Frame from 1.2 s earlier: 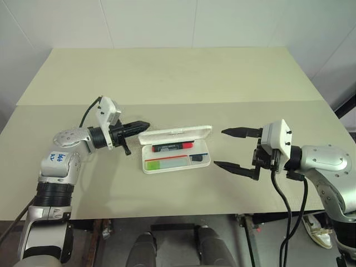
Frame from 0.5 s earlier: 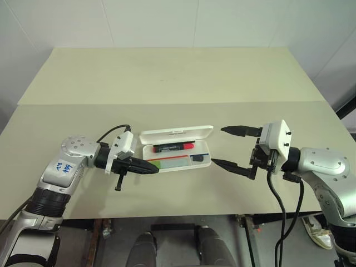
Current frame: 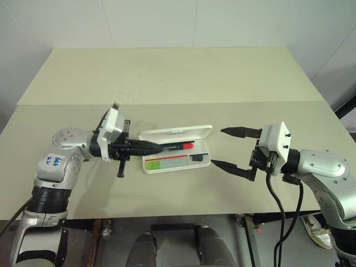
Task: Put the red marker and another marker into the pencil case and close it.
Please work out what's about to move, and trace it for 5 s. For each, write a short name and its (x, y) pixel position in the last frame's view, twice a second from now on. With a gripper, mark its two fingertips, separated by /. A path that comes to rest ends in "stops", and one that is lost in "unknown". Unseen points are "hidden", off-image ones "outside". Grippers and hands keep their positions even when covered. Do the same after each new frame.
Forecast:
left gripper: (163, 147)/(163, 149) (142, 113)/(143, 116) (148, 128)/(149, 130) (154, 145)/(154, 147) (159, 154)/(159, 155) (168, 154)/(168, 156) (172, 158)/(171, 160) (176, 162)/(175, 163) (171, 155)/(171, 164) (160, 141)/(161, 163) (158, 140)/(161, 166)

